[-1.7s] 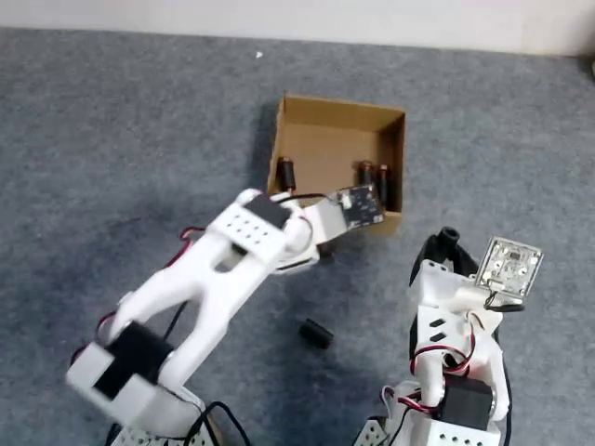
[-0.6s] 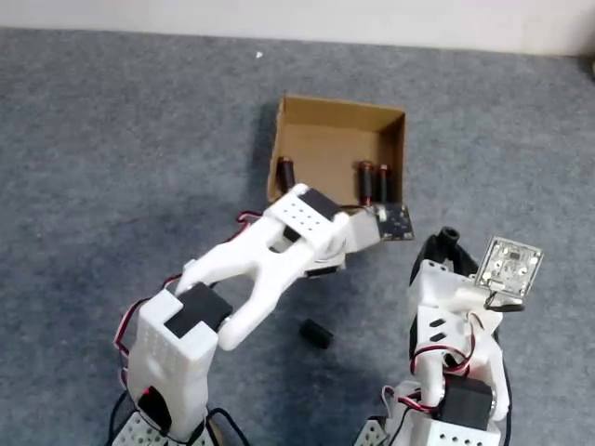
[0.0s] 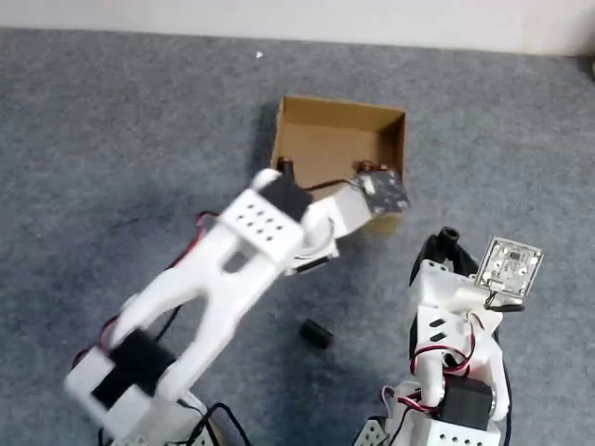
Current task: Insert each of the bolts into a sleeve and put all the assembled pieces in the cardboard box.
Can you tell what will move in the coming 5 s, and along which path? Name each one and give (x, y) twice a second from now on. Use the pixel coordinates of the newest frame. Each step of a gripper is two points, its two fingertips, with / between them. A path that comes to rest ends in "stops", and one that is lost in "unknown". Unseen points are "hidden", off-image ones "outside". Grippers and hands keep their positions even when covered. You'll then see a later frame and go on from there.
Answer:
copper bolt: hidden hidden (244, 223) (242, 222) (247, 212) (262, 215) (275, 218) (286, 226) (293, 235) (293, 240) (310, 243)
black sleeve: (447, 242) (416, 241) (386, 241) (365, 244) (358, 246) (320, 256) (297, 261) (298, 262) (299, 263) (299, 263) (314, 257)
left gripper: (297, 238)/(302, 248) (269, 225)/(279, 234) (243, 214)/(260, 222) (233, 211)/(256, 220) (235, 204)/(258, 213) (250, 208)/(273, 217) (263, 211)/(285, 219) (274, 217)/(295, 226) (283, 229)/(304, 237) (287, 242)/(308, 248) (271, 251)/(297, 262)
right gripper: (435, 237)/(457, 246) (404, 237)/(426, 243) (374, 239)/(396, 241) (353, 243)/(376, 242) (346, 245)/(368, 243) (309, 256)/(329, 248) (287, 262)/(306, 252) (288, 263)/(306, 253) (289, 264)/(307, 254) (290, 264)/(310, 254) (303, 257)/(324, 248)

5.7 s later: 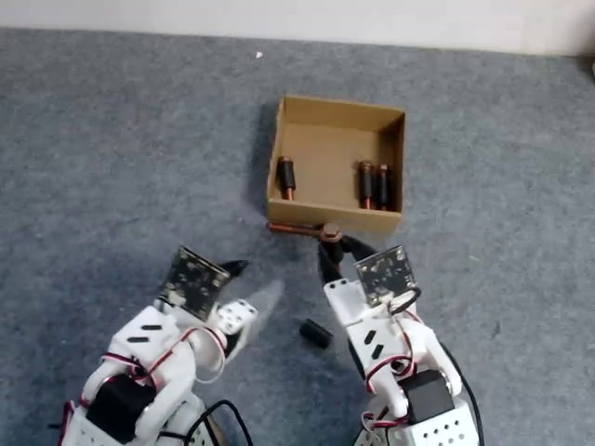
copper bolt: (334, 248) (353, 248) (352, 250) (350, 214) (348, 156) (350, 164) (346, 182) stops
black sleeve: (334, 249) (353, 248) (352, 250) (350, 213) (348, 153) (350, 162) (346, 180) stops
left gripper: (248, 263)/(282, 282) (207, 249)/(215, 254) (195, 247)/(202, 250) (188, 246)/(195, 249) (185, 246)/(192, 248) (184, 246)/(191, 248) (176, 244)/(183, 245) (162, 239)/(168, 240) (153, 236)/(160, 238) stops
right gripper: (322, 246)/(344, 241) (341, 243)/(362, 240) (340, 245)/(361, 241) (338, 210)/(361, 206) (335, 152)/(359, 150) (339, 160)/(360, 157) (338, 172)/(361, 168) (345, 243)/(365, 238) (313, 316)/(333, 305) (306, 339)/(323, 323) (312, 317)/(329, 304)

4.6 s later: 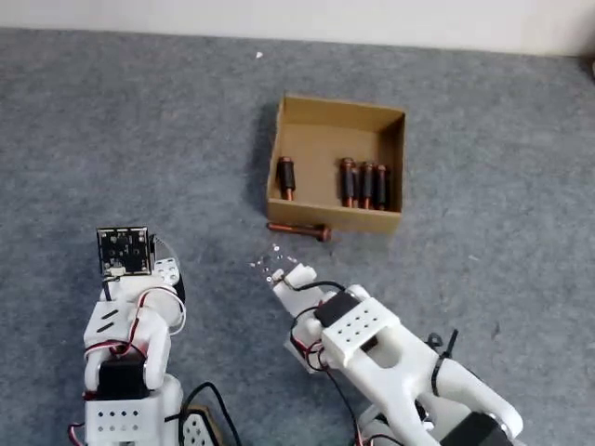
black sleeve: hidden hidden (328, 277) (333, 264) (348, 257) (361, 252) (367, 250) (369, 250) (379, 250) (394, 248) (395, 248)
left gripper: (152, 235)/(158, 238) (152, 235)/(158, 238) (152, 235)/(158, 238) (152, 235)/(158, 238) (159, 232)/(167, 234) (181, 229)/(189, 231) (210, 230)/(218, 234) (235, 230)/(245, 240) (270, 226)/(281, 245) (298, 220)/(307, 242) (306, 217)/(311, 239)
right gripper: (307, 341)/(323, 324) (313, 311)/(330, 299) (319, 282)/(337, 273) (321, 269)/(344, 262) (336, 258)/(358, 253) (349, 251)/(371, 249) (355, 249)/(377, 248) (357, 249)/(378, 248) (367, 248)/(389, 247) (382, 245)/(403, 247) (383, 245)/(404, 247)

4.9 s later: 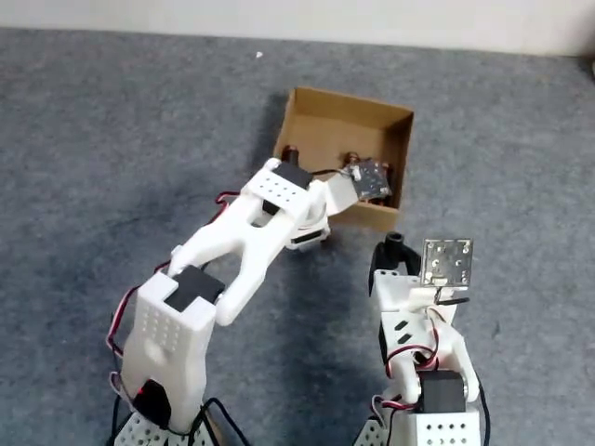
copper bolt: hidden hidden hidden hidden (278, 232) (263, 209) (268, 190) (291, 193) (306, 210) (306, 222) (302, 224)
black sleeve: (394, 248) (399, 248) (400, 248) (398, 248) (396, 248) (375, 250) (343, 258) (324, 265) (321, 266) (317, 268) (313, 266)
left gripper: (306, 216)/(311, 239) (307, 225)/(311, 238) (300, 227)/(305, 237) (289, 228)/(297, 238) (281, 226)/(294, 236) (262, 203)/(278, 210) (265, 186)/(282, 190) (286, 188)/(303, 191) (300, 202)/(317, 204) (298, 212)/(315, 214) (292, 215)/(310, 215)
right gripper: (382, 245)/(403, 247) (387, 245)/(408, 247) (388, 245)/(409, 247) (386, 245)/(407, 247) (384, 244)/(406, 247) (363, 248)/(385, 249) (332, 258)/(353, 255) (313, 266)/(333, 261) (311, 267)/(331, 260) (306, 269)/(325, 260) (302, 267)/(320, 256)

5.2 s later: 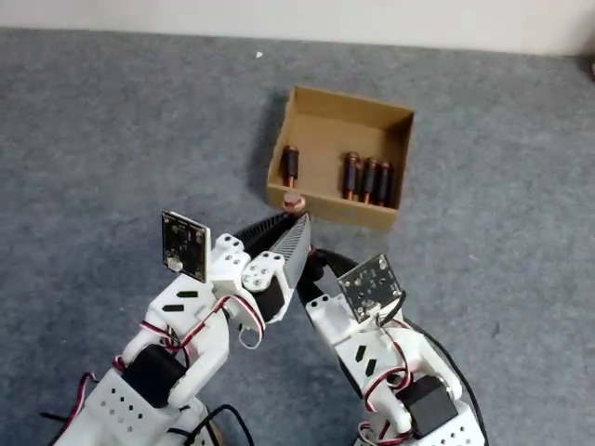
copper bolt: (301, 223) (309, 248) (321, 257) (343, 251) (365, 238) (363, 219) (355, 180) (343, 161) (330, 161) (319, 164) (308, 167)
black sleeve: (312, 264) (312, 264) (322, 262) (343, 253) (365, 242) (363, 223) (355, 181) (343, 162) (330, 165) (320, 172) (309, 180)
left gripper: (291, 215)/(309, 214) (295, 236)/(319, 238) (298, 244)/(324, 251) (274, 237)/(297, 247) (222, 229)/(237, 237) (198, 234)/(205, 237) (195, 235)/(201, 238) stops
right gripper: (301, 264)/(319, 253) (302, 264)/(321, 253) (311, 259)/(331, 250) (331, 248)/(353, 242) (352, 235)/(375, 234) (350, 217)/(373, 216) (342, 177)/(366, 174) (331, 159)/(353, 156) (330, 171)/(349, 167) (338, 191)/(352, 189) (346, 212)/(355, 211)

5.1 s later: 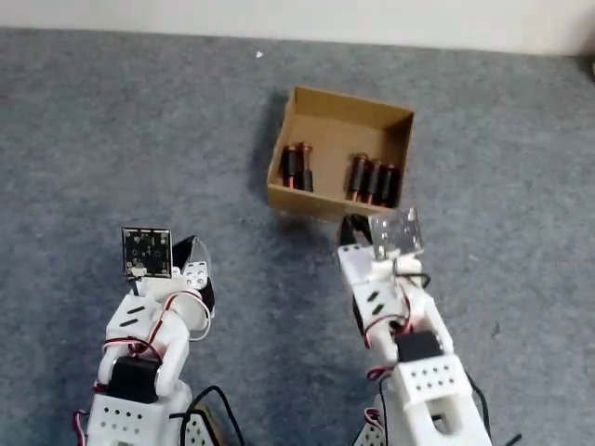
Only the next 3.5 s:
left gripper: (193, 235)/(199, 238) (191, 247)/(196, 249) (188, 259)/(194, 261) (185, 270)/(192, 272) (179, 285)/(186, 287) (173, 301)/(180, 302) (170, 307)/(178, 308) (170, 307)/(178, 308)
right gripper: (348, 216)/(356, 216) (349, 242)/(358, 241) (351, 268)/(359, 266) (352, 294)/(361, 292) (360, 300)/(368, 299) (367, 306)/(375, 306) stops

